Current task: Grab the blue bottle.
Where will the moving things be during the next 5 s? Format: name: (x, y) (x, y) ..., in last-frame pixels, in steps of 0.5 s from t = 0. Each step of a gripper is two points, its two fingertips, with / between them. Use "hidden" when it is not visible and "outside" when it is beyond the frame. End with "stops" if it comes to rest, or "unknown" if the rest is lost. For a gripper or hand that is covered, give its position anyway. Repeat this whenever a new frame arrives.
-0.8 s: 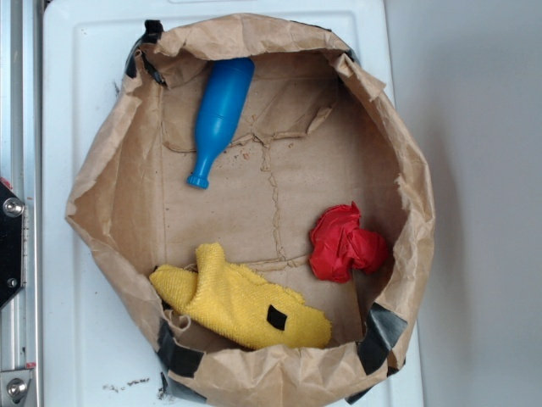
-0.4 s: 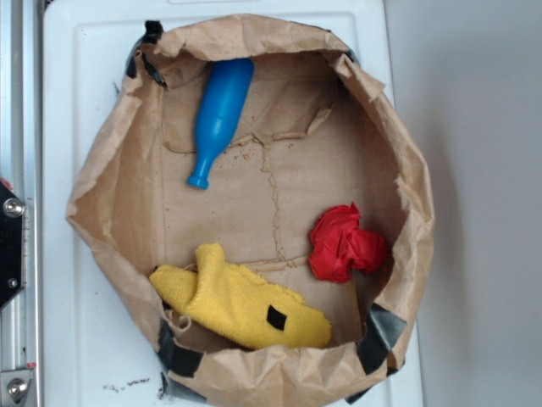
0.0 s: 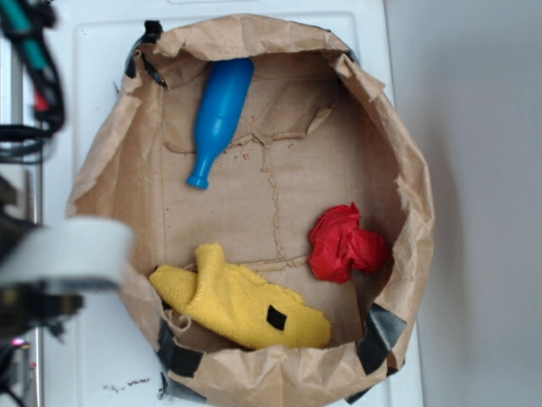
black robot gripper: outside (185, 293)/(222, 229) (236, 218)/(275, 153) (235, 190)/(261, 122) (235, 186)/(246, 117) (235, 182)/(231, 112) (249, 171)/(224, 108) (267, 148)/(227, 94) (261, 144)/(221, 93) (268, 151)/(223, 106) (261, 155)/(214, 120)

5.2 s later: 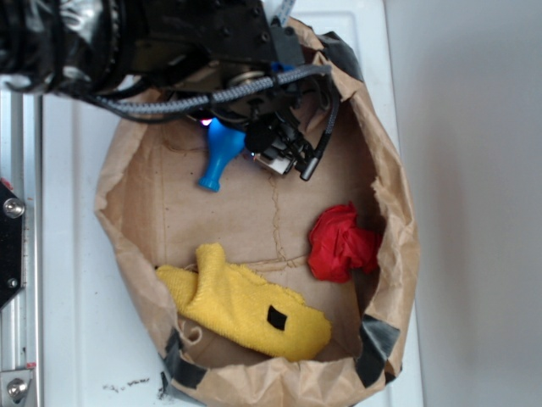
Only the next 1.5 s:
blue plastic bottle: (232, 123) (234, 130) (214, 144) (199, 144)
black robot gripper: (256, 157)/(209, 125) (251, 152)/(214, 117) (220, 166)/(201, 127) (204, 169)/(194, 122)

